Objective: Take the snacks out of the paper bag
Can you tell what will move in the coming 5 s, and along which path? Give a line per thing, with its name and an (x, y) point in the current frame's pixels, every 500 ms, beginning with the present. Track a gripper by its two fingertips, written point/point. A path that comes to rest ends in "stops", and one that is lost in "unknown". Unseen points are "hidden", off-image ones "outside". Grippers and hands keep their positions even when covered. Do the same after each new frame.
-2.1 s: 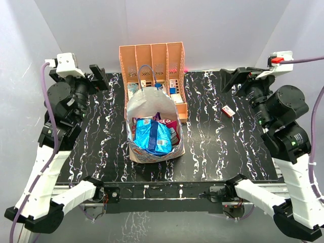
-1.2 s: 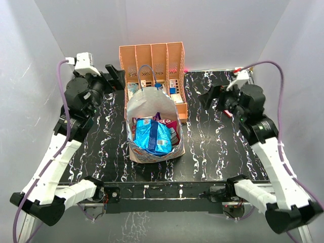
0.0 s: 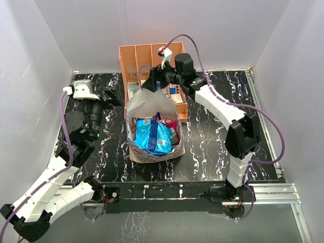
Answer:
checkered paper bag: (154, 127) (155, 127) (156, 132) (163, 134) (168, 137) (172, 136) (177, 137) (181, 138) (185, 137) (187, 136) (187, 136)
blue snack bag: (152, 137) (152, 137) (152, 143) (157, 141) (161, 140) (164, 138) (169, 136) (174, 134) (179, 134) (181, 135) (182, 134)
red chip bag: (166, 133) (166, 133) (167, 136) (172, 135) (176, 134) (181, 133) (188, 133) (192, 133) (196, 134) (199, 136) (199, 137)
purple Fox's candy bag: hidden hidden (147, 154) (149, 150) (151, 145) (154, 143) (159, 141) (164, 139) (168, 138) (171, 138) (171, 138)
robot's left gripper: (95, 83)/(117, 82) (98, 84)/(121, 83) (100, 85)/(121, 83) (100, 85)/(122, 83) (102, 85)/(123, 84) (108, 86)/(129, 85) (134, 78)/(153, 80) (150, 79)/(167, 82) (149, 91)/(166, 93) (151, 90)/(167, 89) (175, 128)/(191, 130)
robot's right gripper: (143, 85)/(152, 78) (144, 74)/(144, 74) (161, 74)/(161, 74) (179, 77)/(180, 77) (200, 79)/(201, 79) (210, 87)/(211, 87) (218, 89)/(218, 89) (229, 94)/(229, 94) (219, 94)/(219, 94) (210, 95)/(210, 95) (205, 105)/(206, 105)

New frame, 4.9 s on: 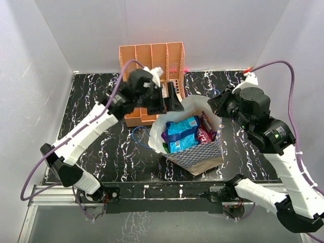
blue snack bag: (182, 134) (179, 135) (178, 136) (178, 136) (177, 133) (178, 126) (171, 116) (136, 92) (112, 85) (94, 101) (98, 104)
robot's left gripper: (167, 112)/(184, 109) (171, 124)/(188, 124) (173, 129)/(192, 130) (179, 131)/(184, 131) (178, 129)/(178, 129) (177, 122)/(177, 122) (180, 114)/(181, 114) (146, 76)/(147, 76) (119, 80)/(120, 80) (96, 95)/(97, 95) (97, 102)/(97, 102)
robot's right gripper: (209, 100)/(210, 100) (195, 100)/(195, 100) (197, 101)/(197, 101) (200, 103)/(201, 103) (205, 108)/(205, 108) (207, 112)/(207, 112) (210, 113)/(210, 113) (214, 114)/(215, 114) stops

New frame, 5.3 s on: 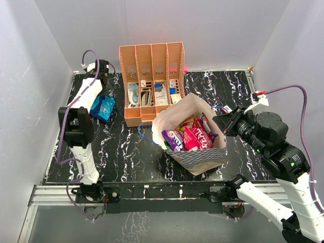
checkered paper bag: (190, 134) (187, 135) (187, 137) (197, 137) (204, 138) (204, 141) stops
red chip bag: (198, 139) (196, 139) (193, 137) (200, 133) (205, 132) stops
purple Fox's candy bag: (174, 140) (172, 142) (171, 141) (184, 142) (192, 143) (193, 144) hidden (191, 146) stops
robot's left gripper: (94, 99)/(108, 91) (108, 94)/(122, 86) (122, 96)/(133, 89) (135, 102)/(146, 97) (152, 109)/(162, 109) (190, 144)/(195, 163) (203, 140)/(200, 161) (209, 135)/(206, 153) (213, 128)/(211, 143) (212, 136)/(212, 136) (205, 133)/(205, 133)
robot's right gripper: (213, 117)/(214, 117) (211, 111)/(212, 111) (224, 91)/(224, 91) (220, 78)/(220, 78) (202, 98)/(203, 98) (203, 97)/(203, 97) (208, 100)/(208, 99) (208, 101)/(209, 101) (209, 101)/(209, 101) (210, 100)/(210, 100) (214, 101)/(214, 101)

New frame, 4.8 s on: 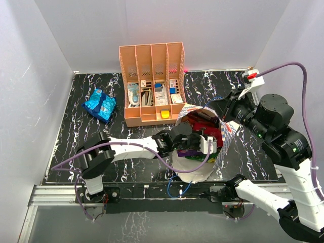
red chip bag: (205, 133) (199, 140) (181, 133) (158, 117) (126, 103) (96, 91) (86, 86) (95, 100) (100, 103) stops
robot's left gripper: (208, 135)/(208, 135) (197, 131)/(197, 131) (181, 124)/(181, 124) (151, 103)/(151, 103) (118, 84)/(118, 84) (88, 76)/(88, 76) (86, 82)/(86, 82) (103, 99)/(103, 99) (109, 98)/(111, 99) (103, 85)/(118, 83) (156, 110)/(165, 118)
robot's right gripper: (211, 101)/(211, 101) (217, 101)/(218, 101) (218, 101)/(218, 101) (218, 100)/(219, 100) (218, 100)/(219, 100) (217, 100)/(217, 100) (214, 100)/(215, 100) (213, 100)/(214, 100) (214, 101)/(214, 101) (212, 101)/(213, 101) (212, 103)/(212, 103)

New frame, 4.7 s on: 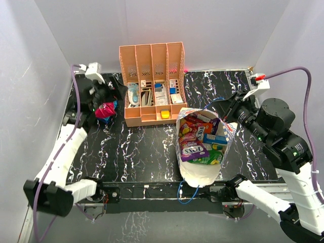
purple Fox's candy bag: (192, 148) (192, 148) (192, 148) (192, 148) (193, 148) (192, 146) (191, 145) (194, 140) (170, 106) (141, 90) hidden
robot's left gripper: (114, 89)/(127, 88) (176, 131)/(183, 143) (193, 152)/(197, 168) (193, 147)/(194, 161) (190, 143)/(191, 158) (185, 139)/(187, 152) (187, 142)/(187, 142) (188, 142)/(188, 142) (170, 119)/(170, 119) (143, 89)/(143, 89) (107, 117)/(107, 117)
robot's right gripper: (213, 101)/(213, 101) (212, 103)/(212, 103) (214, 103)/(214, 103) (214, 104)/(214, 104) (214, 103)/(214, 103) (213, 103)/(214, 103) (214, 103)/(215, 103) (214, 102)/(214, 102) (218, 102)/(218, 102) (220, 103)/(220, 103) (217, 101)/(217, 101)

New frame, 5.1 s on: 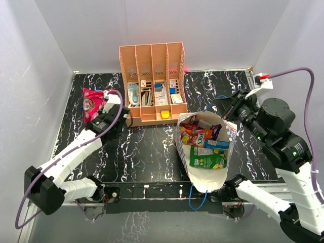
checkered paper bag: (206, 149) (206, 146) (203, 149) (203, 147) (202, 151) stops
robot's left gripper: (101, 123)/(101, 123) (105, 134)/(105, 134) (109, 134)/(123, 134) (142, 105)/(151, 112) (194, 144)/(197, 161) (193, 146)/(193, 158) (193, 137)/(194, 148) (192, 137)/(192, 146) (192, 134)/(193, 145) (193, 137)/(194, 139) (193, 134)/(193, 134)
robot's right gripper: (214, 99)/(214, 99) (203, 96)/(203, 96) (202, 99)/(202, 99) (193, 110)/(194, 110) (196, 108)/(196, 108) (198, 108)/(198, 108) (199, 108)/(200, 108) (200, 108)/(201, 108) (202, 108)/(202, 108) (203, 108)/(204, 108) (210, 102)/(211, 102)

